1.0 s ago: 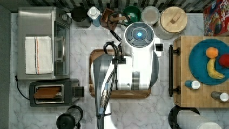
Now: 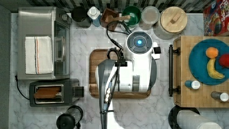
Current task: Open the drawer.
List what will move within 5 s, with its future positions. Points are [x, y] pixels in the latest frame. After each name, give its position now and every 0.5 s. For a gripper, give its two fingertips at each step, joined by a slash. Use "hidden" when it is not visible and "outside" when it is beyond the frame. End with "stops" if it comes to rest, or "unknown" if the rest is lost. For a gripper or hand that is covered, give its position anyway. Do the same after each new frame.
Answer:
gripper: [141, 66]/[127, 56] [153, 69]/[137, 66] [169, 64]/[152, 63] [178, 59]/[161, 60] [177, 61]/[161, 62] [181, 62]/[165, 63] [180, 65]/[164, 66] [177, 66]/[161, 66] [176, 69]/[161, 69] [175, 70]/[160, 70] [174, 67]/[159, 66]

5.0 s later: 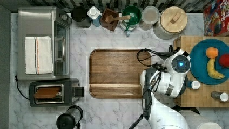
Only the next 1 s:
wooden drawer with black handle: [199, 72] [196, 72] [185, 72]
gripper: [174, 67]/[159, 66] [172, 65]/[157, 64] [161, 59]/[146, 59]

